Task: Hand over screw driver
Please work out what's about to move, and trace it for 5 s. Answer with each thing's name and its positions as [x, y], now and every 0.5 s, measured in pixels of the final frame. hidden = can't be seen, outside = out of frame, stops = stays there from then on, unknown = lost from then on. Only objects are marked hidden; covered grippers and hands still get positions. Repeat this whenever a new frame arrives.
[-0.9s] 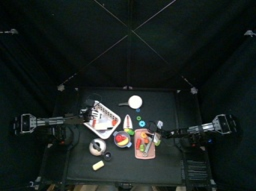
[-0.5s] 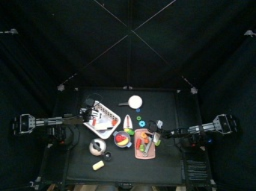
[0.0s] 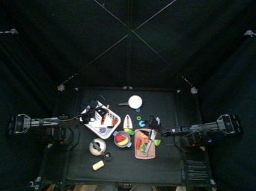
orange-handled screwdriver: [105, 116] [114, 118] [124, 120] [132, 122] [133, 122] [134, 122] [136, 122] [135, 123] [137, 124] [139, 122] [139, 120]
robot's left gripper: [108, 114] [118, 119] [127, 120] [131, 119] [133, 120] [133, 120] [132, 119] [133, 120] [135, 120] [135, 117] [136, 119]
robot's right gripper: [143, 128] [139, 128] [137, 125] [136, 124] [136, 124] [137, 124] [144, 124] [143, 124] [140, 125] stops

